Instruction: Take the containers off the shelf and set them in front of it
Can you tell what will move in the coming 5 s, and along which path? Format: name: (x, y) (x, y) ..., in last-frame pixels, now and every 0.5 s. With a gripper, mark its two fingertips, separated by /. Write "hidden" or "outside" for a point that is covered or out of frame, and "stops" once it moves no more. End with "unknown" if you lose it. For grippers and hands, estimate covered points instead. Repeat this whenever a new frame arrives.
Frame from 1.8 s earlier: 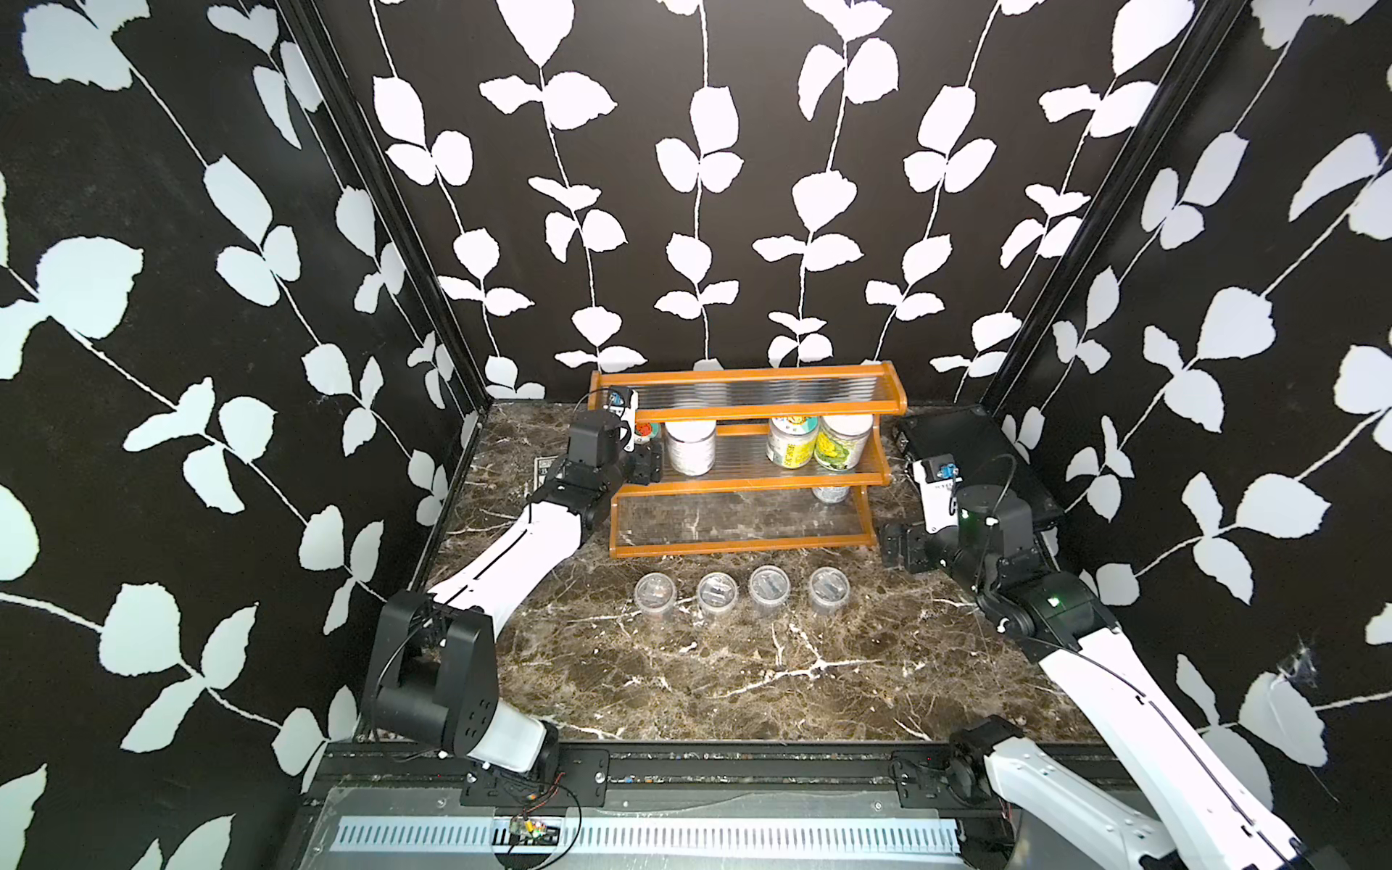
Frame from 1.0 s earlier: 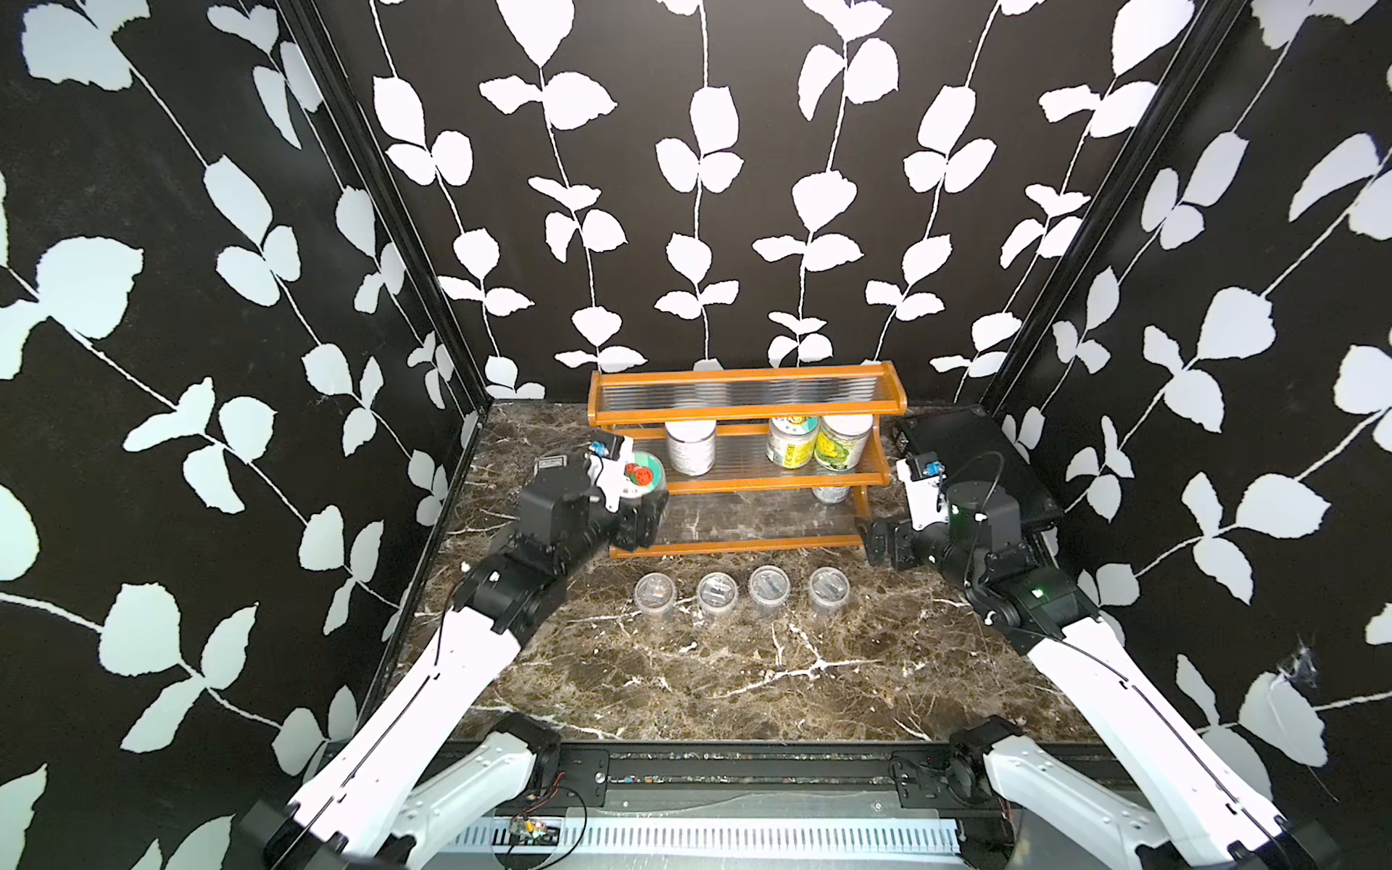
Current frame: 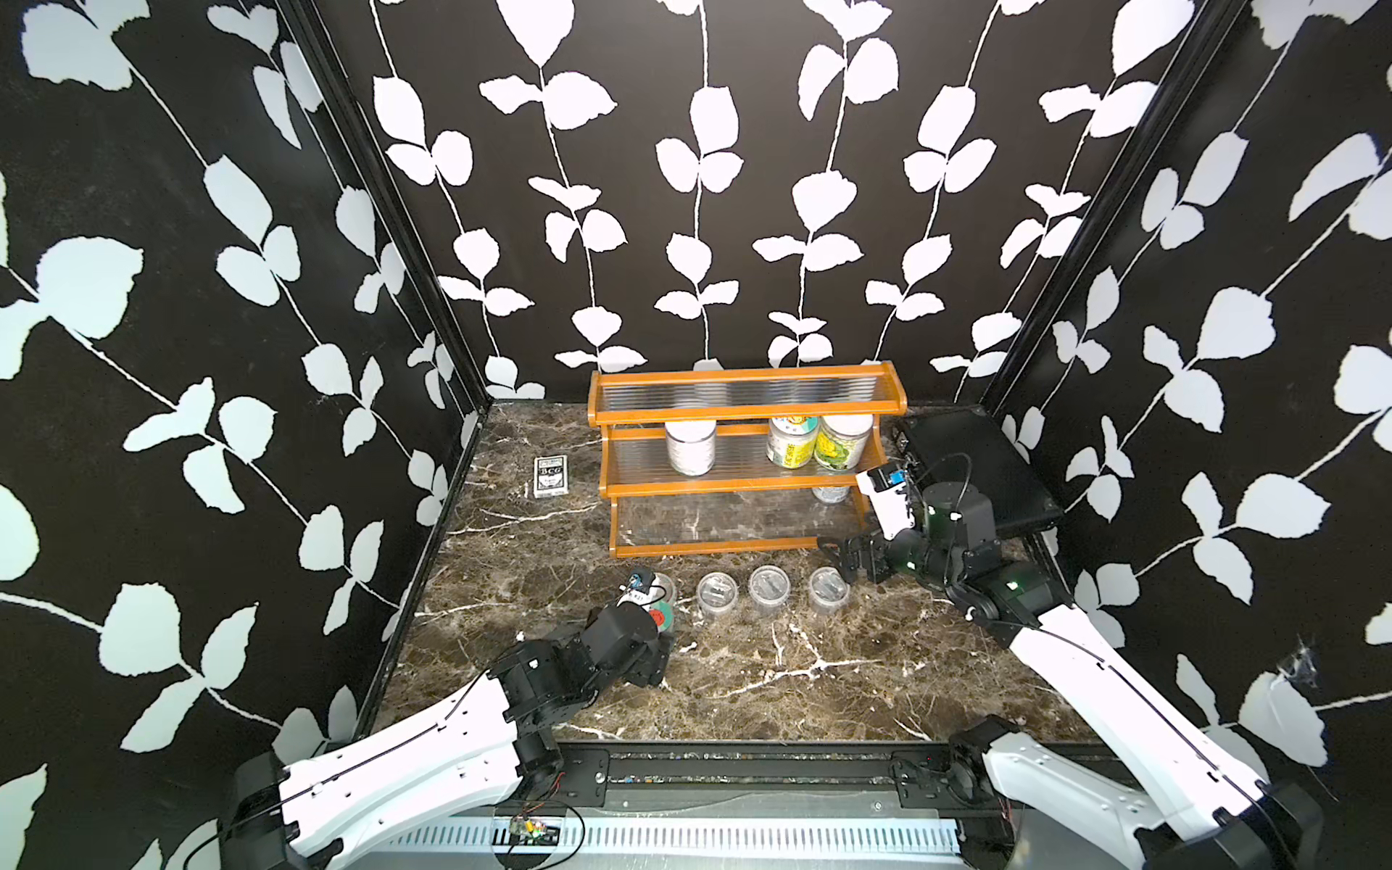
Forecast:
jar with red picture on lid: (648, 629) (649, 636) (642, 646) (643, 646) (650, 655) stops
robot's left gripper: (625, 620)/(669, 637) (631, 628)/(674, 642) (618, 637)/(666, 654) (621, 622)/(672, 644) (631, 634)/(672, 654) (639, 633)/(682, 656) (634, 601)/(684, 630) (650, 536)/(701, 558) (659, 450)/(712, 462) (665, 425)/(717, 435) (663, 421)/(714, 431)
robot's right gripper: (818, 541)/(860, 520) (811, 546)/(852, 523) (811, 549)/(851, 523) (810, 548)/(850, 521) (810, 547)/(850, 519) (812, 549)/(852, 521) (813, 549)/(854, 521) (819, 535)/(862, 510) (821, 518)/(867, 498) (823, 503)/(869, 483) (826, 500)/(872, 479)

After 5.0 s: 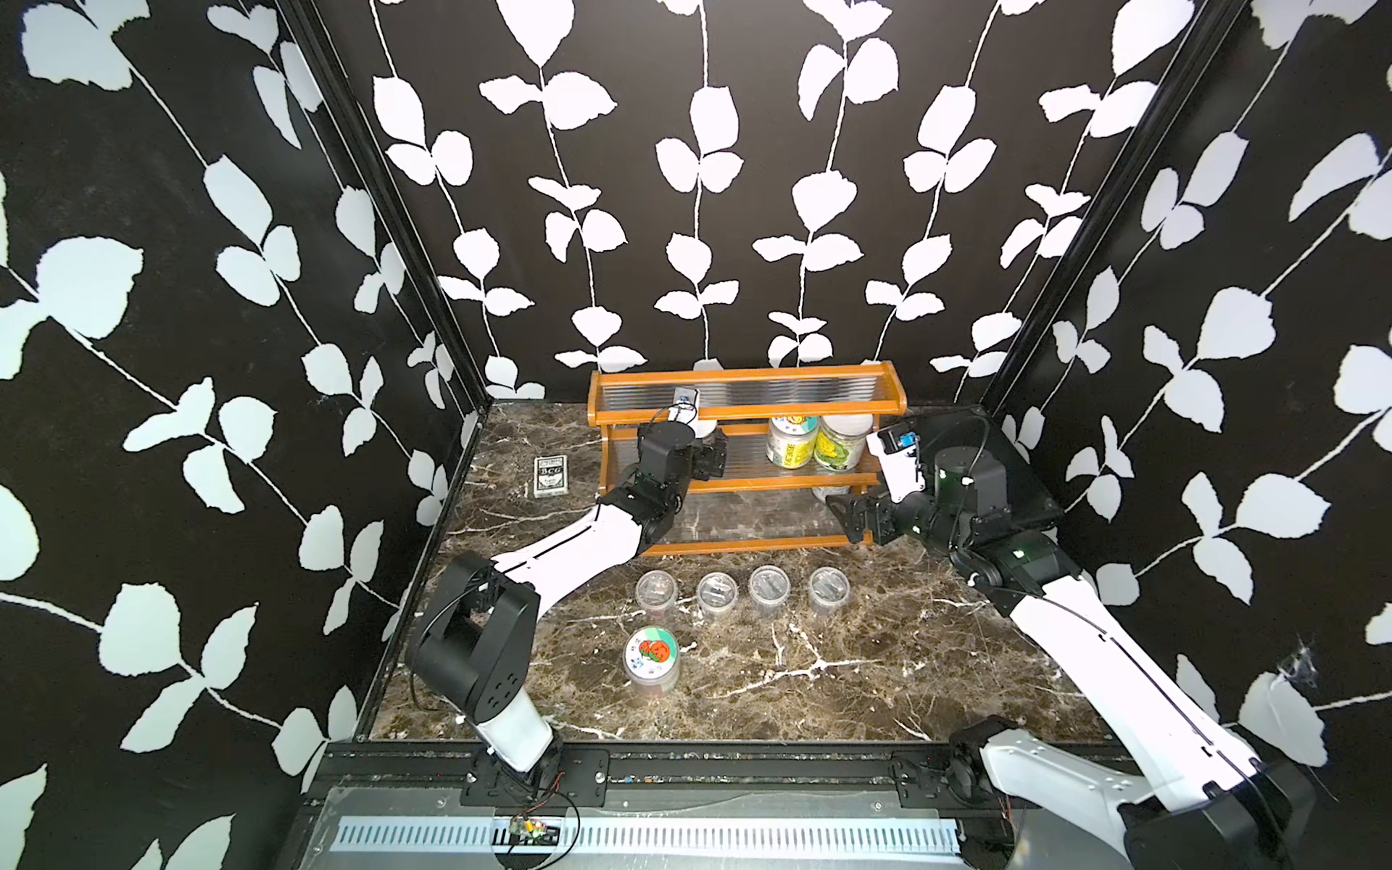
plain white jar: (689, 444) (689, 444) (688, 445) (706, 500) (751, 596) (733, 629) (724, 642) (717, 649) stops
robot's left gripper: (663, 421)/(715, 431) (670, 418)/(713, 427) (666, 424)/(711, 436) (679, 463)/(722, 485) (738, 580)/(780, 619) (712, 613)/(759, 634) (699, 624)/(746, 639) (690, 627)/(743, 641) (688, 622)/(745, 639) (687, 606)/(745, 626) (718, 506)/(773, 529)
robot's right gripper: (826, 499)/(872, 479) (824, 501)/(869, 481) (824, 506)/(868, 484) (821, 513)/(864, 488) (823, 518)/(864, 493) (828, 524)/(870, 499) (828, 528)/(870, 500) (828, 529)/(869, 500) (830, 528)/(872, 499) stops

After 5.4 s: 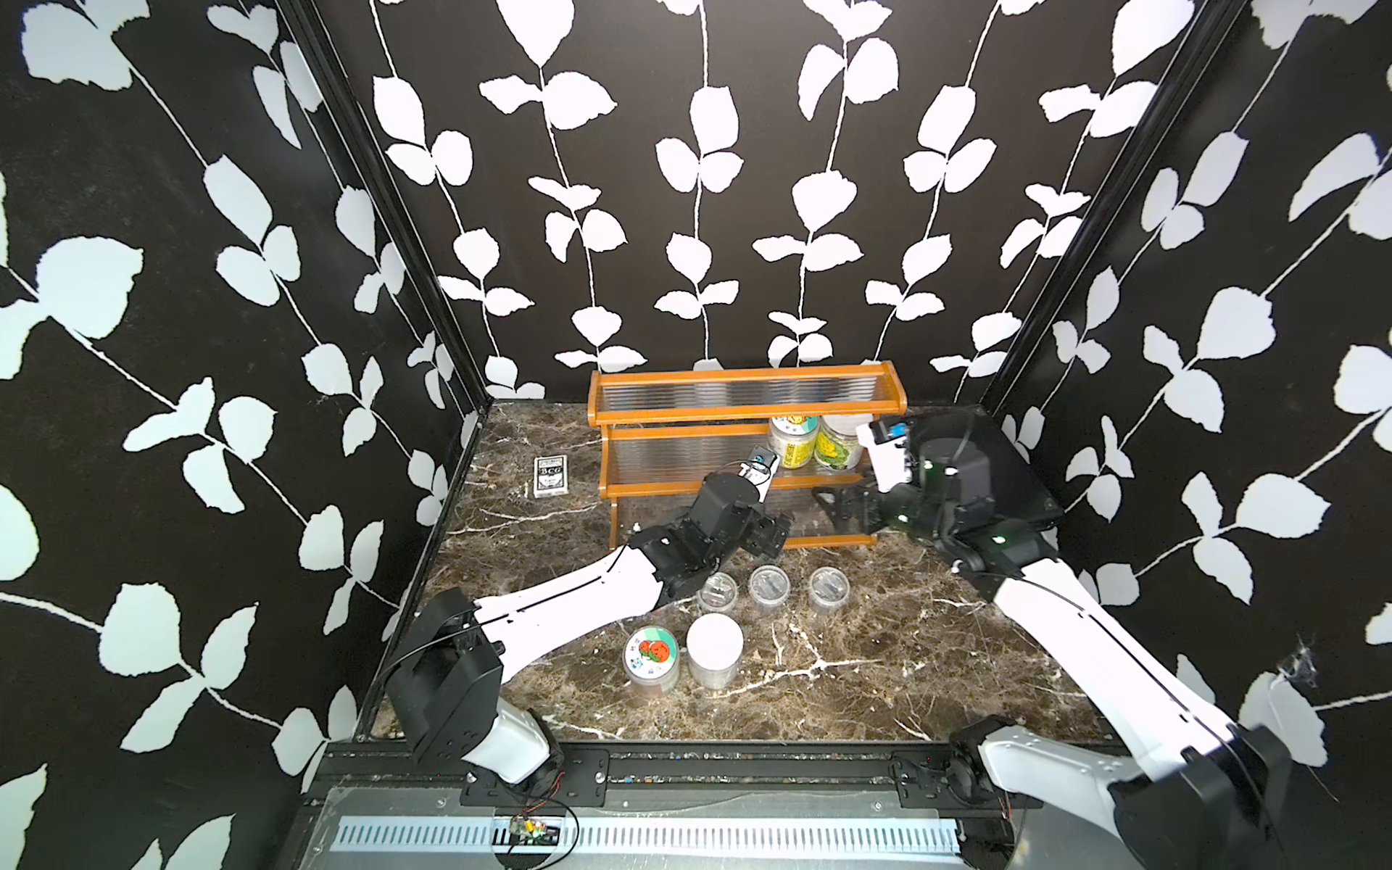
jar with yellow picture on lid: (792, 439) (792, 439) (789, 438) (786, 437) (782, 437) (778, 439) (776, 455) (785, 537) (783, 626) (776, 643) (776, 646)
robot's left gripper: (734, 482)/(784, 509) (707, 476)/(756, 501) (703, 486)/(751, 512) (700, 492)/(748, 518) (699, 498)/(747, 524) (694, 506)/(742, 532) (693, 507)/(740, 534) (683, 514)/(730, 541) (675, 517)/(721, 544) stops
robot's right gripper: (812, 491)/(855, 475) (760, 480)/(809, 469) (755, 447)/(806, 441) (758, 438)/(809, 434) (753, 430)/(803, 427) (750, 428)/(793, 423) (752, 452)/(794, 438) (765, 541)/(799, 513) (770, 650)/(797, 611) (762, 661)/(788, 624) (762, 670)/(792, 625)

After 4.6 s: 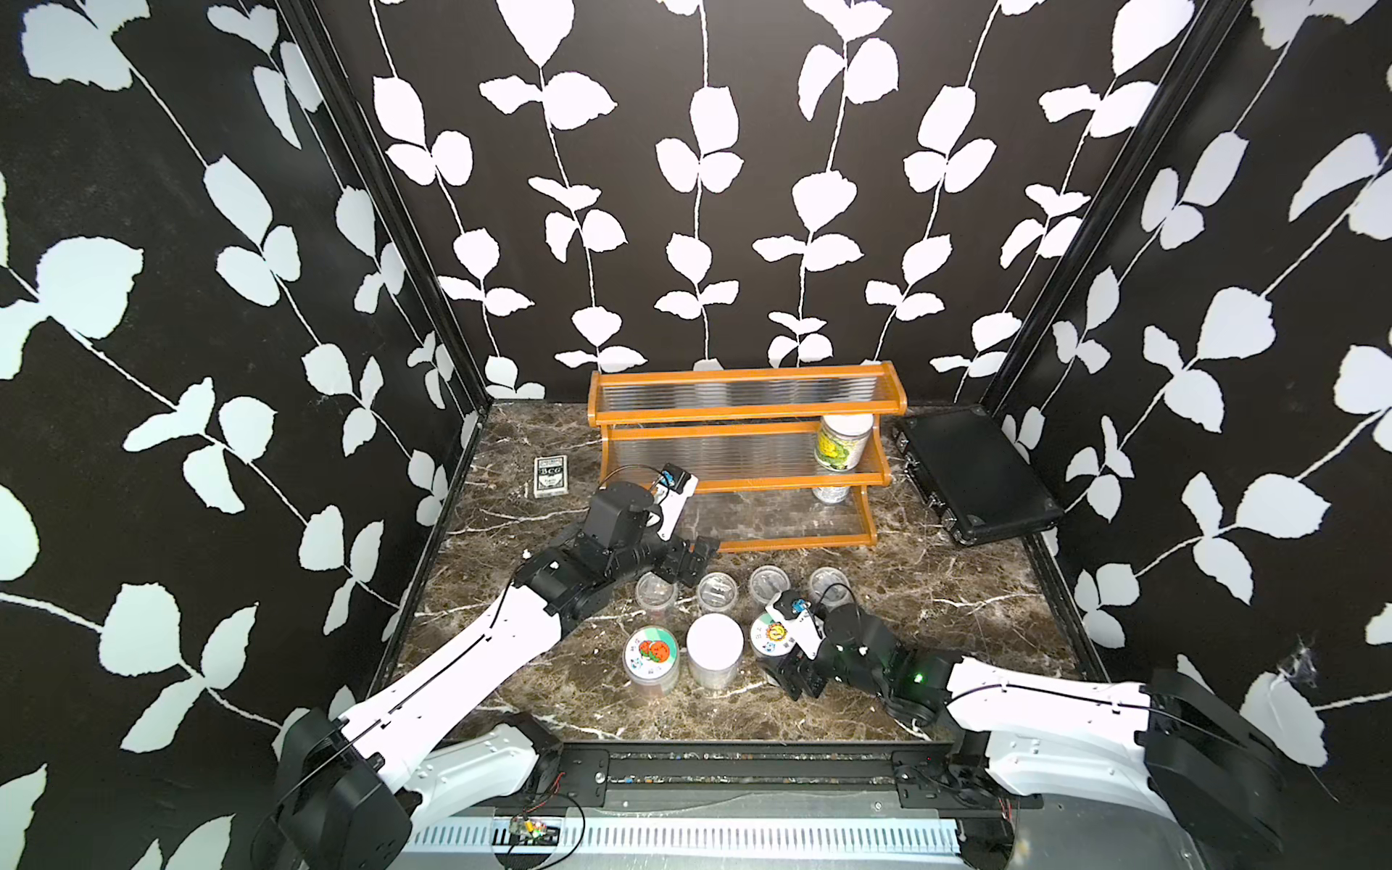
green-labelled jar with white lid: (842, 439) (842, 439) (842, 439) (842, 439) (842, 439) (842, 439) (837, 438) (837, 467) (843, 545) (845, 605) (837, 632)
robot's right gripper: (759, 660)/(787, 623) (764, 671)/(794, 626) (779, 618)/(816, 578) (827, 471)/(881, 462) (831, 432)/(882, 427) (815, 426)/(862, 421) (810, 424)/(849, 417) (815, 455)/(852, 439) (813, 557)/(846, 529) (837, 614)/(875, 592) (820, 638)/(857, 619)

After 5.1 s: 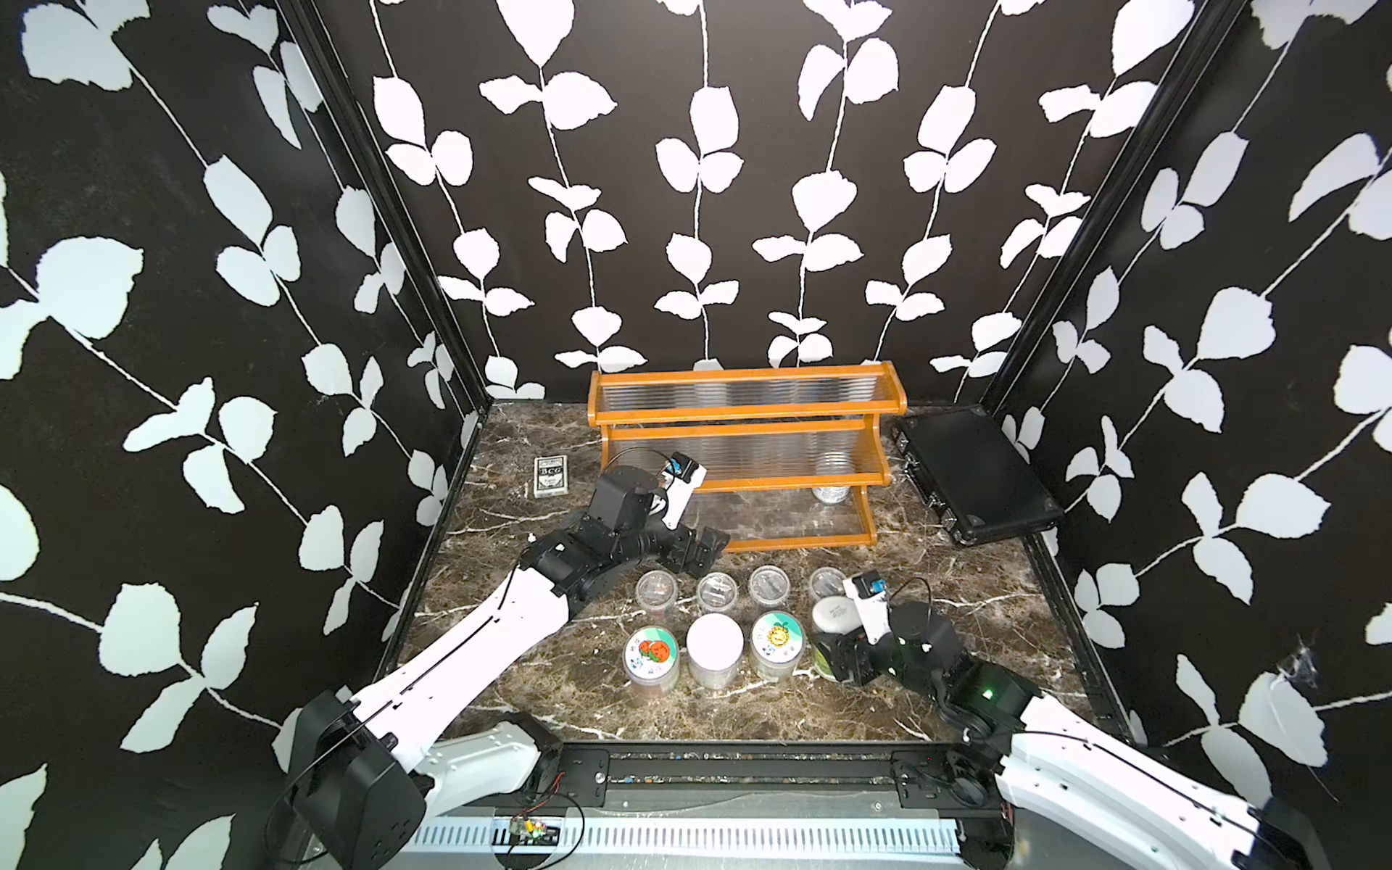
robot's left gripper: (680, 512)/(725, 539) (680, 515)/(724, 541) (680, 516)/(725, 541) (685, 509)/(729, 534) (683, 506)/(728, 532) (674, 507)/(719, 534) (666, 507)/(712, 534) (652, 506)/(699, 531) (646, 472)/(694, 497) stops
robot's right gripper: (815, 634)/(851, 616) (813, 641)/(852, 617) (819, 650)/(859, 623) (818, 569)/(868, 553) (815, 516)/(864, 513) (806, 515)/(851, 513) (805, 491)/(850, 492) (806, 482)/(851, 485) (806, 466)/(851, 471) (805, 462)/(841, 467) (798, 475)/(828, 477)

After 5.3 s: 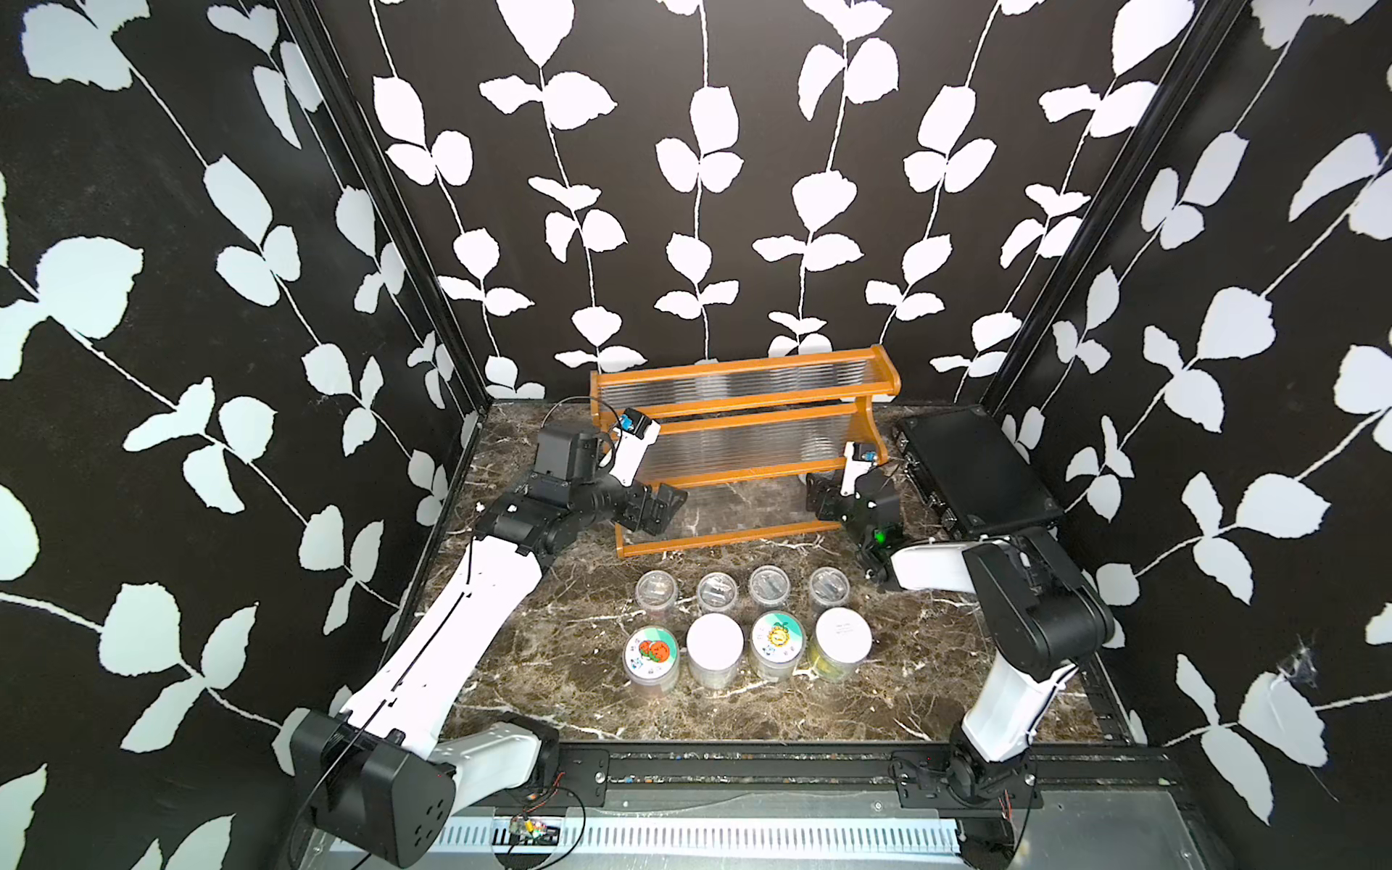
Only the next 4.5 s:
robot's left gripper: (637, 473)/(683, 496) (635, 480)/(679, 503) (634, 489)/(679, 512) (636, 490)/(679, 513) (636, 494)/(679, 517) (636, 496)/(679, 519) stops
robot's right gripper: (809, 474)/(842, 478) (824, 468)/(856, 479) (831, 458)/(851, 474) (842, 469)/(846, 475) (844, 464)/(844, 464) (837, 453)/(837, 453) (830, 455)/(830, 455) (833, 463)/(833, 463) (831, 472)/(831, 472) (849, 465)/(849, 465)

